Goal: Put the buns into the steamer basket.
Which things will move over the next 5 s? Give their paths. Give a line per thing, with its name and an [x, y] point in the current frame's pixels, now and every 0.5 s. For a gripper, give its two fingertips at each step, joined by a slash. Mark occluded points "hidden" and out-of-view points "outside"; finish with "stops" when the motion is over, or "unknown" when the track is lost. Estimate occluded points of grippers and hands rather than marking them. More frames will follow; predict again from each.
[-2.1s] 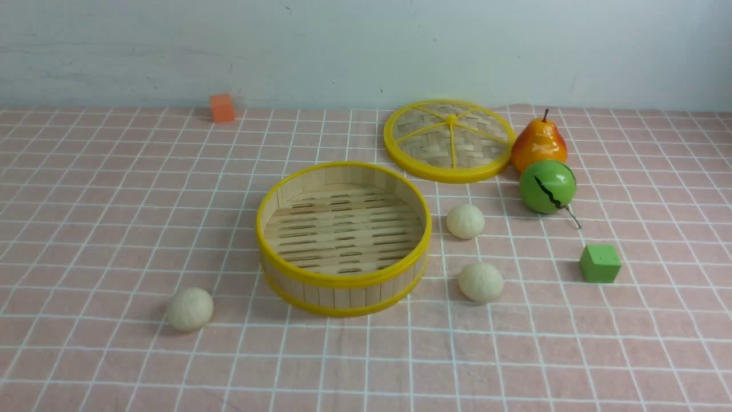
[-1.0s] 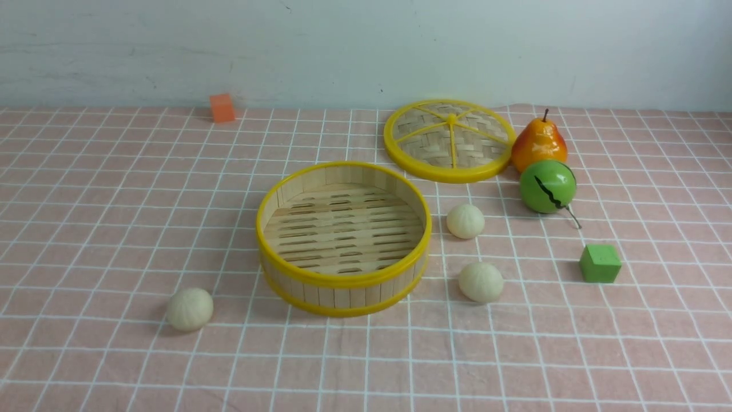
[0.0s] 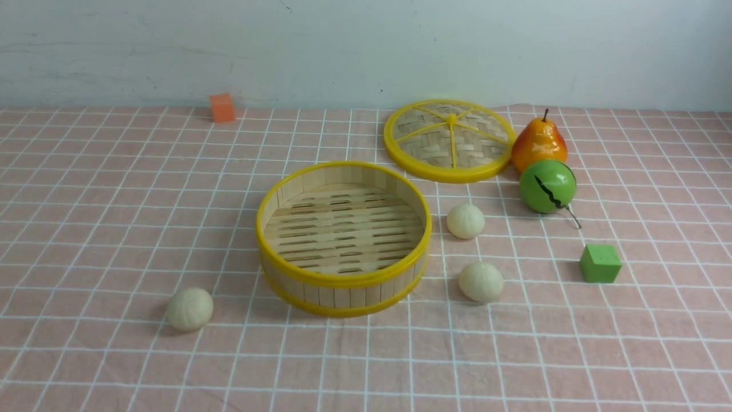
white bun: [190, 309] [190, 309] [190, 309] [191, 309] [258, 254] [295, 230] [297, 239] stops
white bun: [480, 282] [480, 282] [480, 282] [480, 282] [480, 282] [480, 282] [480, 282] [484, 271] [421, 247] [373, 239] [371, 241]
robot's left gripper: outside [141, 288]/[141, 288] [167, 294]/[203, 294] [191, 306]/[211, 307] [273, 176]/[274, 176] [288, 233]/[324, 243] [195, 102]/[246, 104] [31, 293]/[31, 293] [42, 355]/[42, 355] [51, 350]/[51, 350] [52, 343]/[52, 343]
robot's right gripper: outside [696, 315]/[698, 315] [620, 357]/[628, 354] [615, 357]/[625, 354] [608, 343]/[620, 338] [599, 325]/[627, 315] [480, 268]/[511, 253] [468, 285]/[486, 274] [416, 180]/[418, 178] [345, 244]/[373, 219] [444, 185]/[481, 172]

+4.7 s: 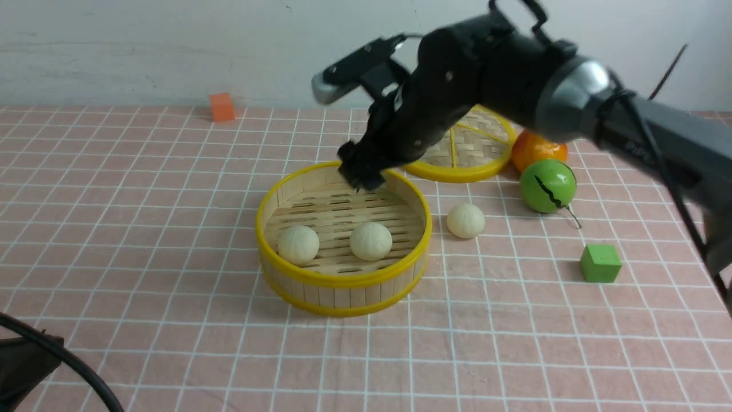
white bun: [464, 221] [467, 221] [435, 156] [404, 173] [373, 191] [342, 208] stops
robot's left gripper: [50, 350]/[50, 350] [53, 342]/[53, 342] [55, 337]/[55, 337] [62, 333]/[62, 333] [62, 333]/[62, 333] [62, 333]/[62, 333] [61, 333]/[63, 333] [60, 333]/[63, 334] [59, 332]/[63, 333] [47, 355]/[53, 357] outside
robot's right gripper: [352, 181]/[394, 152] [453, 217]/[484, 207] [431, 148]/[433, 147] [335, 214]/[355, 202] [450, 8]/outside [672, 147]/[672, 147] [702, 399]/[703, 398] outside outside stops

